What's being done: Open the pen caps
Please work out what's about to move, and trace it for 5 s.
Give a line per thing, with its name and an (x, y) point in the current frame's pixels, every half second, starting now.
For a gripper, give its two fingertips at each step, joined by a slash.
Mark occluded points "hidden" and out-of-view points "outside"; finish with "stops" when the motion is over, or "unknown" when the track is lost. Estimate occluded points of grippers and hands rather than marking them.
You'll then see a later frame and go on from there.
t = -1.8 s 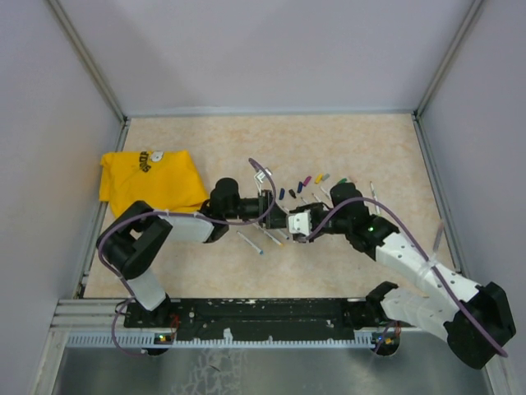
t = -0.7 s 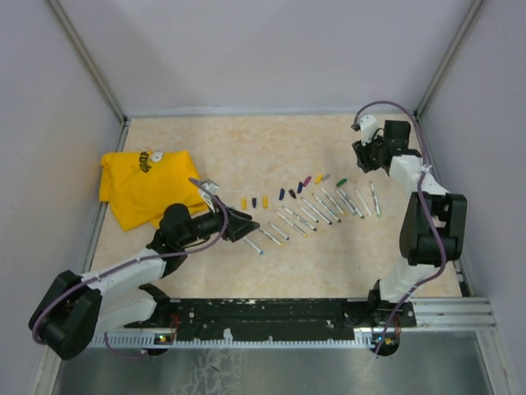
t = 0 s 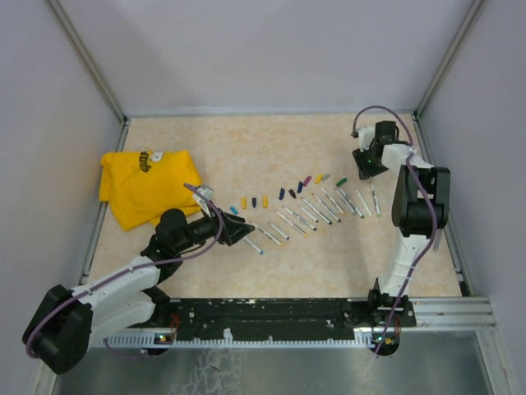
grey pen body: (438, 239) (438, 239) hidden hidden hidden hidden hidden (427, 233) (427, 233) (427, 232) (388, 222)
translucent peach pen cap: hidden hidden hidden hidden hidden hidden hidden (424, 224) (424, 224) (424, 223) (383, 213)
robot's left gripper: (244, 219)/(253, 226) (244, 221)/(253, 228) (244, 221)/(253, 229) (244, 223)/(253, 233) (247, 226)/(255, 234) (247, 226)/(255, 234) (246, 227)/(254, 235) (246, 227)/(253, 236) (246, 227)/(254, 236) (248, 228)/(255, 236) (252, 232)/(257, 240)
robot's right gripper: (363, 178)/(371, 174) (361, 180)/(373, 175) (370, 172)/(385, 166) (418, 214)/(436, 214) (435, 234)/(447, 236) (433, 239)/(440, 240) (434, 238)/(437, 238) (427, 241)/(429, 240) (424, 240)/(430, 240) (426, 239)/(427, 239) (413, 231)/(414, 231)

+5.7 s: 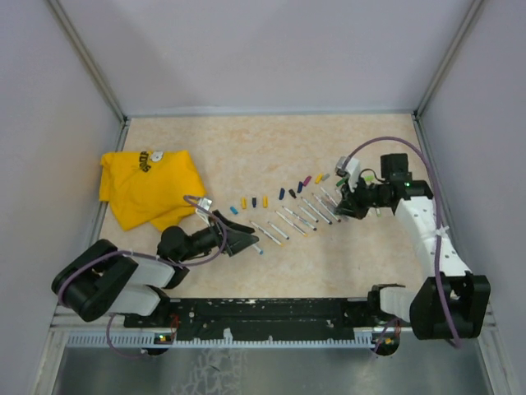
grey pen body: (334, 207) (299, 214) (298, 218) (297, 222) (297, 222) (292, 228) (289, 231) stops
translucent peach pen cap: (324, 199) (288, 206) (287, 209) (285, 212) (285, 213) (281, 219) (278, 222) (276, 223) (275, 223) (275, 224) hidden
robot's left gripper: (254, 229)/(258, 237) (249, 220)/(254, 228) (267, 209)/(273, 212) (279, 205)/(284, 204) (288, 206)/(288, 206) (282, 213)/(283, 213) (279, 215)/(279, 215) (277, 215)/(278, 215) (277, 217)/(278, 217) stops
robot's right gripper: (336, 210)/(336, 209) (301, 215)/(302, 215) (297, 216)/(297, 216) (297, 218)/(297, 217) (296, 220)/(296, 219) (293, 228)/(297, 216) (291, 230)/(295, 217) (291, 232)/(294, 219) (290, 235)/(292, 221) (288, 234)/(291, 221) (282, 241)/(283, 234)

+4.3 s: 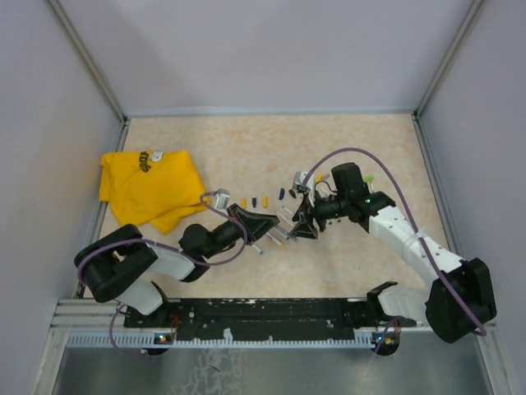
grey pen body: (287, 233) (286, 233) (283, 231) (279, 229) (290, 228) (322, 209) (354, 199) (370, 199) (387, 201) (391, 199) (387, 202)
robot's left gripper: (278, 218)/(278, 219) (280, 218)/(281, 218) (279, 218)/(279, 218) (247, 196)/(247, 196) (225, 194)/(226, 194) (219, 203)/(220, 203) (222, 206)/(223, 206) stops
robot's right gripper: (289, 234)/(292, 220) (285, 238)/(287, 225) (282, 239)/(282, 238) (282, 239)/(282, 237) (289, 243)/(289, 241) (321, 215)/(322, 213) (358, 204)/(359, 203) (370, 206)/(372, 205) (389, 206)/(391, 205) (391, 203)/(393, 203) (387, 206)/(389, 206)

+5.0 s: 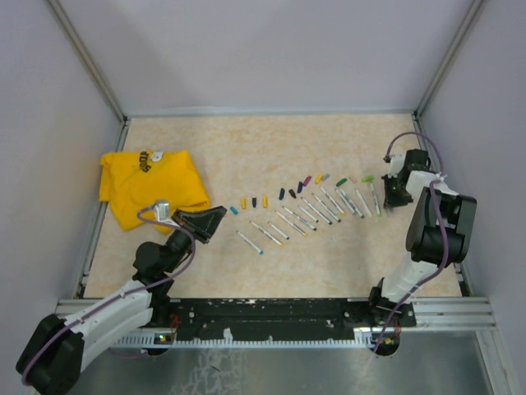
robot's left gripper: (224, 207)/(224, 208) (223, 207)/(224, 208) (224, 208)/(225, 208) (229, 212)/(229, 212) (232, 215)/(232, 215) (236, 215)/(236, 216) (240, 215)/(240, 215) (260, 214)/(260, 214) (298, 210)/(299, 211) (331, 207)/(332, 208) (358, 192)/(359, 193)
robot's right gripper: (387, 207)/(389, 206) (386, 207)/(390, 206) (384, 207)/(390, 206) (385, 207)/(393, 206) (388, 200)/(397, 199) (389, 199)/(398, 198) (388, 195)/(397, 194) (383, 192)/(393, 191) (380, 194)/(390, 192) (382, 196)/(392, 195) (385, 197)/(395, 196)

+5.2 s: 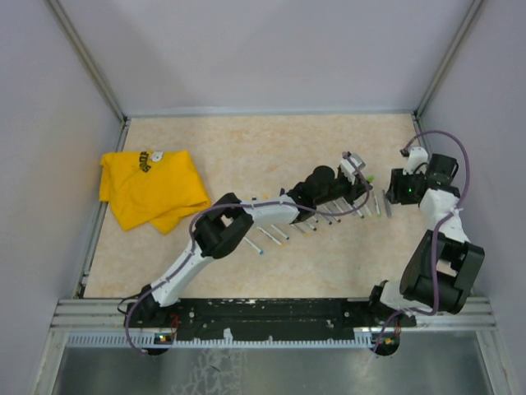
robot's left gripper: (370, 185)/(371, 186) (374, 180)/(375, 181) (346, 174)/(347, 175) (291, 195)/(292, 195) (281, 199)/(281, 200) (283, 194)/(283, 193) (293, 193)/(294, 192) (300, 196)/(301, 196) (300, 196)/(302, 195) (283, 193)/(295, 191) (244, 196)/(263, 201)
robot's right gripper: (387, 196)/(398, 195) (389, 194)/(399, 193) (376, 189)/(383, 186) (335, 202)/(340, 193) (311, 213)/(314, 204) (304, 206)/(308, 197) (294, 210)/(298, 201) (294, 208)/(297, 203) (295, 207)/(297, 204) (297, 209)/(299, 206) (365, 185)/(367, 184)

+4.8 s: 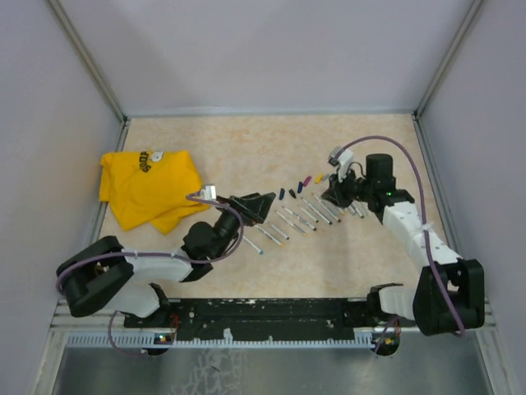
robot's left gripper: (260, 193)/(274, 193) (235, 206)/(257, 213) (226, 210)/(249, 217) (224, 212)/(246, 218) (224, 213)/(246, 220) (224, 215)/(246, 221) (224, 215)/(246, 222) (224, 215)/(247, 222) (227, 215)/(249, 222) (229, 214)/(252, 222) (232, 213)/(255, 222)
robot's right gripper: (323, 195)/(325, 193) (381, 178)/(384, 178) (383, 178)/(385, 178) (382, 183)/(385, 183) (380, 184)/(387, 183) (384, 171)/(392, 170) (383, 167)/(392, 165) (378, 164)/(386, 161) (360, 166)/(367, 160) (332, 182)/(339, 175) (330, 192)/(337, 184)

